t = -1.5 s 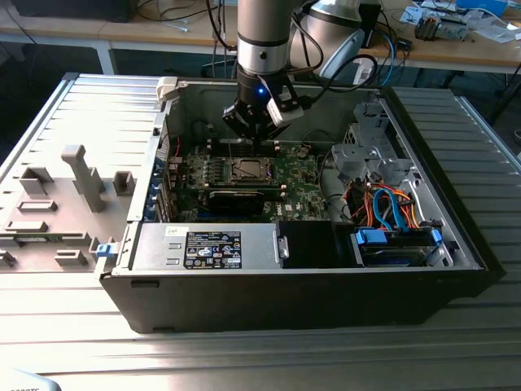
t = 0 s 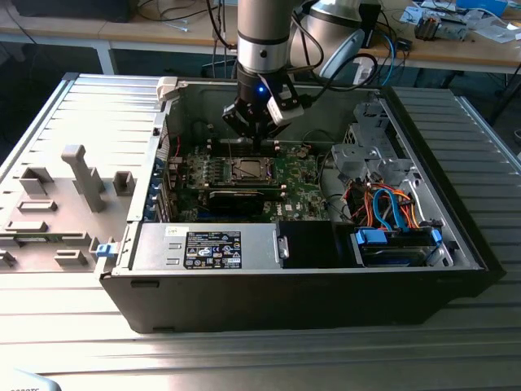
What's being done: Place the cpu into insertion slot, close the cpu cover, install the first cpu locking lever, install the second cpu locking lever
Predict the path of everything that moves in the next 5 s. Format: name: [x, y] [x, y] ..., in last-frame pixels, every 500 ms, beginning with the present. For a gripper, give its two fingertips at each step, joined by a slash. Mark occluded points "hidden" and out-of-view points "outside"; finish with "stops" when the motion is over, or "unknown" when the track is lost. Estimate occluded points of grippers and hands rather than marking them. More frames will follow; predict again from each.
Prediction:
gripper: [256, 152]/[256, 152] [256, 151]/[256, 151] [255, 151]/[255, 151] [255, 151]/[255, 151] [254, 151]/[253, 151] [252, 151]/[252, 151] [252, 151]/[251, 151] [250, 151]/[250, 150] [247, 150]/[246, 150] stops

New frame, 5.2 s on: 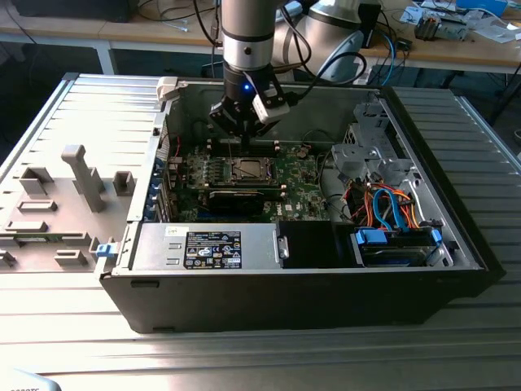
gripper: [245, 150]/[244, 150] [244, 150]/[244, 150] [244, 150]/[243, 150] [243, 150]/[243, 150] [242, 150]/[242, 150] [242, 150]/[242, 150] [240, 149]/[240, 149] [240, 149]/[240, 149] [239, 149]/[238, 149] [237, 148]/[236, 148] [231, 148]/[231, 148]

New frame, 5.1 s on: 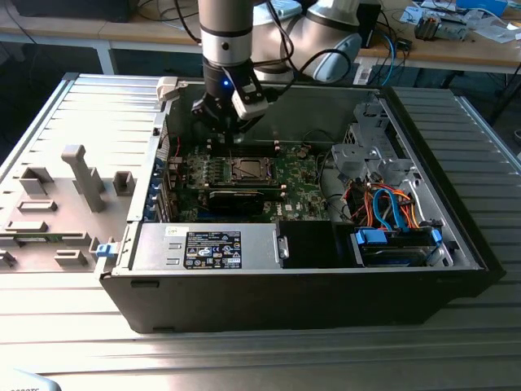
metal CPU locking lever: [230, 149] [230, 149] [230, 149] [230, 149] [230, 149] [230, 149] [231, 149] [231, 148] [235, 148] [246, 150] [246, 150]
gripper: [229, 147]/[229, 147] [223, 146]/[223, 146] [222, 142]/[221, 142] [222, 140]/[221, 140] [222, 137]/[221, 137] [222, 137]/[221, 137] [222, 137]/[222, 137] [225, 137]/[225, 137] [229, 137]/[228, 137] [231, 137]/[231, 137] [234, 137]/[233, 137]

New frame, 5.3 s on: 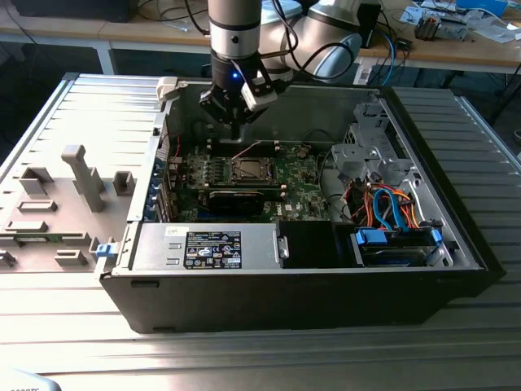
gripper: [235, 137]/[235, 137] [238, 137]/[238, 137] [241, 137]/[241, 137] [244, 138]/[243, 138] [247, 138]/[247, 138] [249, 138]/[249, 138] [250, 138]/[250, 138] [252, 138]/[252, 138] [254, 138]/[253, 138] stops

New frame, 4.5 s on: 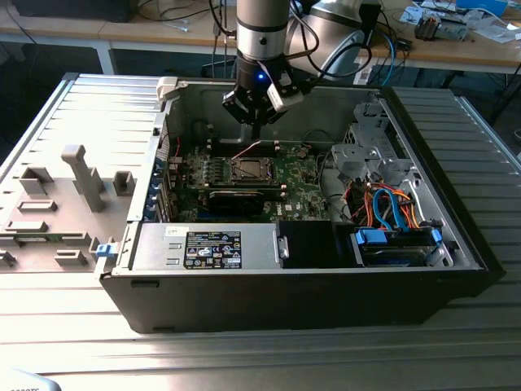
gripper: [255, 138]/[255, 138] [257, 138]/[257, 138] [258, 138]/[258, 138] [260, 138]/[259, 138] [261, 138]/[261, 138] [262, 138]/[262, 138] [264, 138]/[264, 138] [265, 138]/[265, 138] [267, 138]/[266, 138] stops

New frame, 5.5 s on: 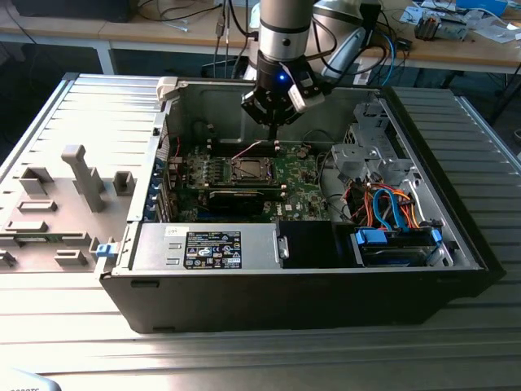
gripper: [272, 138]/[271, 138] [273, 138]/[272, 138] [274, 138]/[274, 138] [275, 138]/[275, 138] [276, 138]/[276, 138] [277, 138]/[277, 138] [279, 138]/[279, 138] [281, 138]/[280, 138] stops

